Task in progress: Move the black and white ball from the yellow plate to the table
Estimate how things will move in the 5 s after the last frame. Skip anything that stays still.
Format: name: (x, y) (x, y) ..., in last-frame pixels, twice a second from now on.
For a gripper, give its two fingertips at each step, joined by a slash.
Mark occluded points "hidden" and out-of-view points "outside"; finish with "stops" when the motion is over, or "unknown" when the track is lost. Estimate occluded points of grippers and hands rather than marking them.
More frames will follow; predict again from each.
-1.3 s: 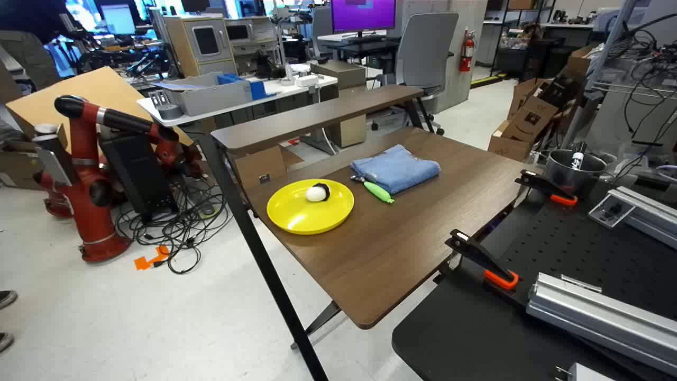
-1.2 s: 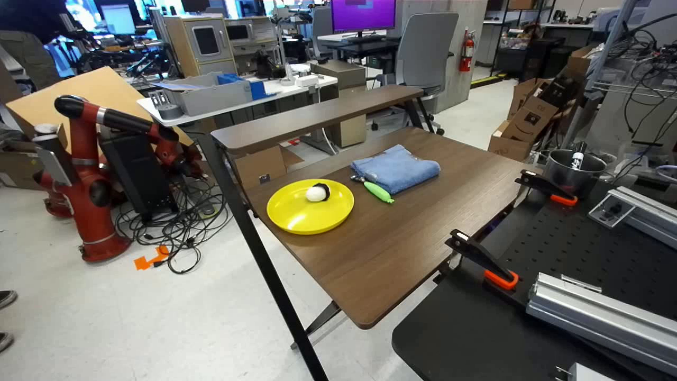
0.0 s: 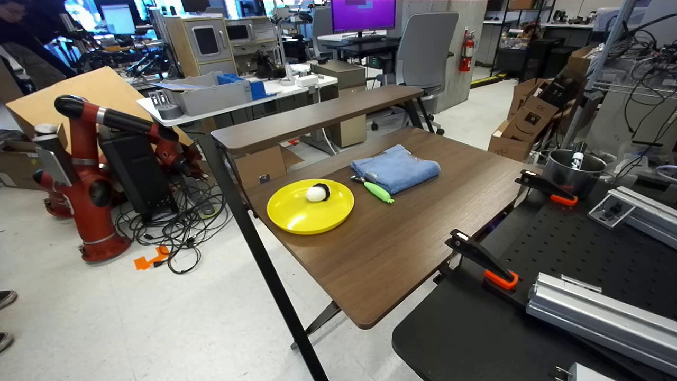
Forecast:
gripper: outside outside outside outside (406, 64)/(370, 68) (389, 102)/(352, 110) (388, 100)/(351, 108) (376, 133)/(339, 143) (354, 156)/(317, 166) (348, 167)/(312, 177) (339, 181)/(305, 192)

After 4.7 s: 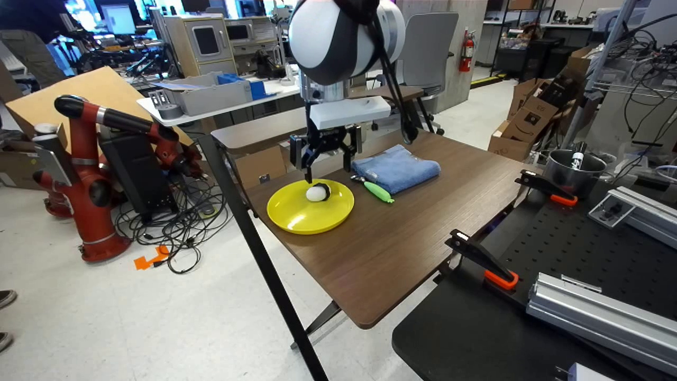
black and white ball: (318, 193) (319, 192) (320, 192) (323, 192) (336, 161) (382, 135) (417, 132) (433, 141) (437, 153) stops
gripper: (346, 171)/(311, 182) (336, 184)/(302, 196) (329, 190)/(313, 197) (327, 192)/(318, 196) (336, 165)/(327, 169) (387, 132)/(379, 135) (422, 132)/(414, 134) (437, 144)/(429, 146) (442, 155)/(434, 156) (446, 151)/(427, 155) (449, 145)/(421, 151)

